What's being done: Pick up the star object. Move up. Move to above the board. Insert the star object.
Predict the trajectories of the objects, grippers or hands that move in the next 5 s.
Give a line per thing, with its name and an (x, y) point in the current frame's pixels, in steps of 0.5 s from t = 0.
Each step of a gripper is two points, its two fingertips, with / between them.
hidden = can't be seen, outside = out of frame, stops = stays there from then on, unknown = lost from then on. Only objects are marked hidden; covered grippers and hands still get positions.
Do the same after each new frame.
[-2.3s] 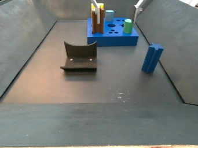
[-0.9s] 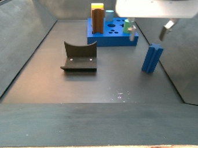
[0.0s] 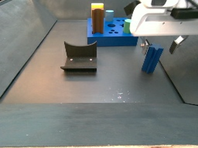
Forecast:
blue star peg: (152, 58) (156, 58) (158, 58) (159, 57) (160, 48) (163, 36) (165, 21) (168, 6) hidden hidden hidden
gripper: (145, 54)/(169, 53) (151, 56)/(162, 55) (152, 55)/(163, 54) (153, 54)/(163, 54) (155, 45)/(166, 45) (156, 32)/(167, 31) (158, 14)/(170, 14) outside outside outside outside

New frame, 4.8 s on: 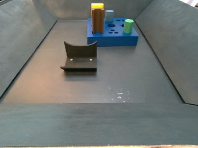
blue star peg: hidden hidden hidden hidden (123, 7) (125, 13) (126, 15) (125, 16) (124, 19) (124, 22) (125, 23)
gripper: outside outside outside outside (119, 4)/(127, 4) (122, 10)/(130, 11) (122, 11)/(130, 12) (122, 12)/(129, 12) (120, 17)/(128, 17) (121, 19)/(128, 20) (122, 20)/(129, 21)

